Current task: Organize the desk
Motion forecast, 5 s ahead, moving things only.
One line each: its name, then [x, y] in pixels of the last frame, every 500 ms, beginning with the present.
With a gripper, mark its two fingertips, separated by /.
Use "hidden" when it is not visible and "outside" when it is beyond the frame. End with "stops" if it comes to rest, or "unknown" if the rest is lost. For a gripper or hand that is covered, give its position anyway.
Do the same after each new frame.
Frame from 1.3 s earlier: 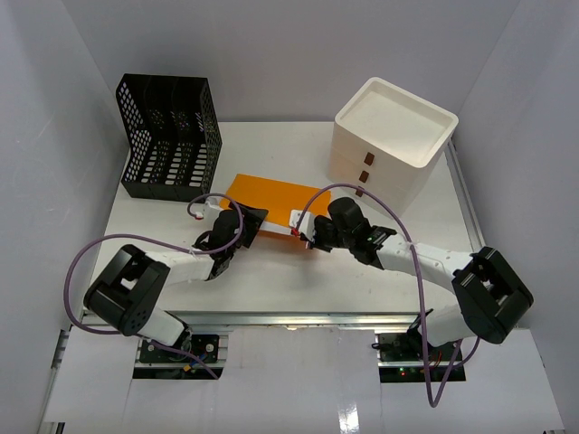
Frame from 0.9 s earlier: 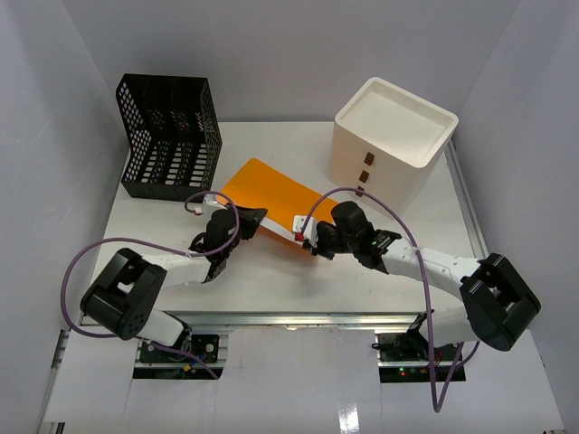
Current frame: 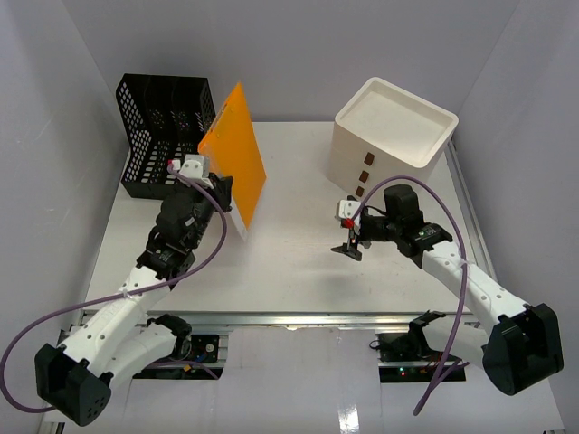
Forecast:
orange folder: [234, 161] [192, 117] [156, 78] [172, 88] [180, 102] [184, 108] [185, 114] [185, 121] stops
robot's left gripper: [225, 175]/[230, 176] [179, 120]/[184, 120] [159, 95]/[164, 95] [161, 96]/[165, 96] [175, 117]/[179, 117] [177, 123]/[181, 124] [177, 131]/[181, 132] [171, 145]/[194, 148] [151, 142]/[181, 141] [218, 198]/[235, 209] [234, 214]/[249, 229]
robot's right gripper: [330, 248]/[333, 218] [332, 246]/[337, 216] [332, 245]/[338, 216] [332, 246]/[338, 216] [333, 245]/[339, 216] [333, 246]/[339, 217] [334, 246]/[340, 217] [340, 243]/[347, 215] [374, 219]/[393, 197] [377, 220]/[400, 205] [383, 220]/[408, 209]

